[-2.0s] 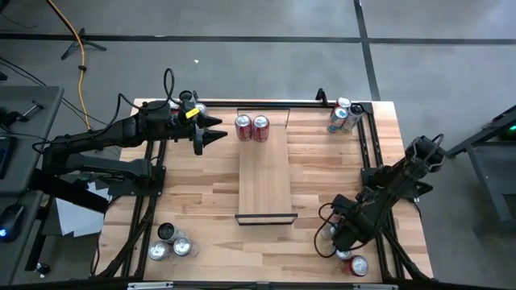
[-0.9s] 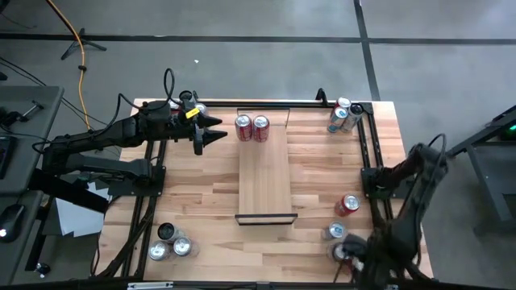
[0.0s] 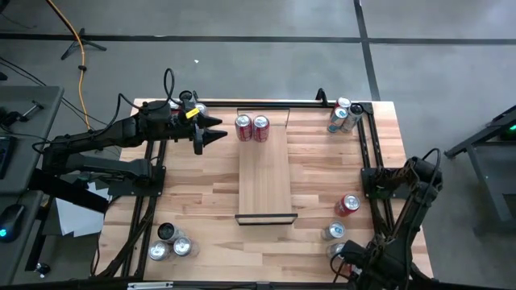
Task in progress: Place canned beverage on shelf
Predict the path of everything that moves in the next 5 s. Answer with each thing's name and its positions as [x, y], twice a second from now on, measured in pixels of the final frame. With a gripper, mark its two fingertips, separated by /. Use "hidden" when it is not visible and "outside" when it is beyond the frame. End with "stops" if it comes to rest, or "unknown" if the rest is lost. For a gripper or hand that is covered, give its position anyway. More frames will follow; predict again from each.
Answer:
red soda can: [355, 265] [355, 265] [355, 265] [355, 265] [355, 265] [355, 265] [352, 279] [311, 225] [279, 158] [272, 158] [271, 160]
robot's left gripper: [223, 123]/[226, 132] [223, 123]/[226, 132] [223, 123]/[226, 132] [223, 123]/[226, 132] [223, 123]/[226, 132] [223, 123]/[226, 132] [223, 123]/[226, 132] [223, 123]/[226, 132] [225, 122]/[226, 131] [223, 114]/[226, 121] [221, 111]/[226, 118]
robot's right gripper: [360, 276]/[370, 259] [360, 273]/[370, 256] [359, 278]/[369, 261] [357, 277]/[367, 260] [355, 278]/[365, 262] [355, 277]/[365, 262] [362, 288]/[368, 271] [323, 232]/[328, 215] [286, 160]/[293, 145] [279, 159]/[277, 144] [276, 162]/[280, 148]

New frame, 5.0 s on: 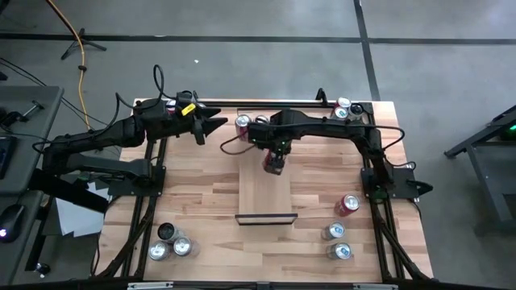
robot's right gripper: [275, 163]/[281, 149] [271, 160]/[285, 153] [268, 161]/[282, 154] [264, 160]/[278, 153] [263, 160]/[278, 153] [265, 159]/[280, 151] [263, 162]/[281, 152] [268, 165]/[281, 150] [272, 162]/[267, 141] stops

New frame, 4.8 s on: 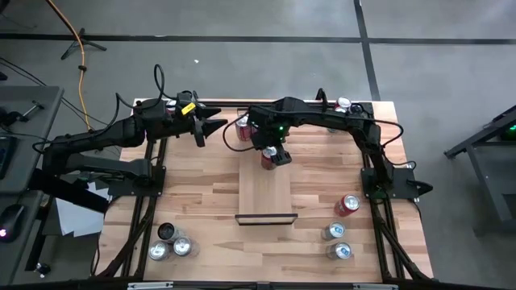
robot's right gripper: [272, 162]/[265, 144] [272, 162]/[267, 144] [273, 164]/[265, 146] [274, 165]/[260, 150] [275, 162]/[259, 148] [275, 160]/[261, 148] [272, 158]/[268, 144] [268, 158]/[280, 149] [266, 160]/[280, 152] stops

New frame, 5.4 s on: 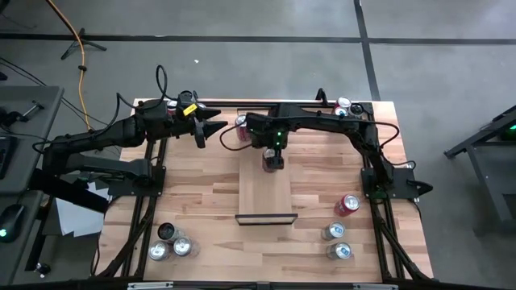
red soda can: [269, 160] [269, 159] [269, 158] [269, 158] [269, 158] [276, 151] [281, 142] [281, 127] stops
robot's right gripper: [273, 165]/[274, 146] [274, 162]/[270, 144] [263, 160]/[262, 141] [274, 162]/[262, 146] [275, 161]/[259, 147] [272, 159]/[262, 148] [282, 148]/[282, 133] [280, 128]/[281, 115] [275, 129]/[275, 115] stops

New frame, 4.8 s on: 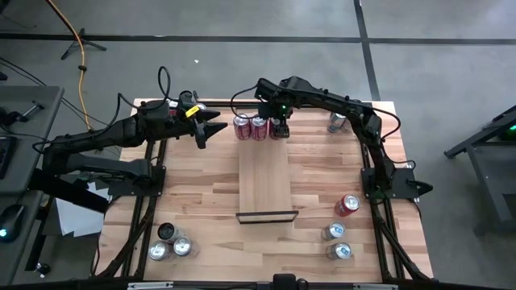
robot's left gripper: [221, 114]/[225, 123] [221, 114]/[225, 123] [221, 114]/[225, 123] [221, 114]/[225, 123] [221, 114]/[225, 123] [220, 113]/[225, 122] [220, 113]/[225, 121] [216, 107]/[223, 114] [183, 90]/[195, 90] [177, 91]/[189, 91] [179, 91]/[191, 91]
robot's right gripper: [277, 129]/[277, 114] [276, 129]/[277, 113] [277, 130]/[277, 112] [282, 127]/[282, 108] [299, 131]/[301, 113] [324, 126]/[324, 105] [308, 140]/[315, 129] [293, 125]/[296, 113] stops

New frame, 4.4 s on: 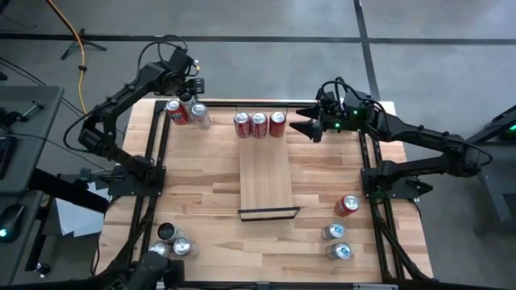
tall silver can with black lid: [189, 106] [189, 106] [189, 106] [189, 106] [189, 106] [189, 106] [190, 106] [192, 104] [196, 97] [198, 88] [210, 97]
robot's left gripper: [179, 92]/[191, 91] [177, 91]/[189, 91] [177, 89]/[193, 90] [178, 93]/[193, 93] [178, 102]/[193, 101] [179, 100]/[194, 99] [182, 97]/[193, 96] [183, 98]/[193, 97] [181, 86]/[190, 84] [178, 77]/[185, 76] [195, 80]/[199, 81]

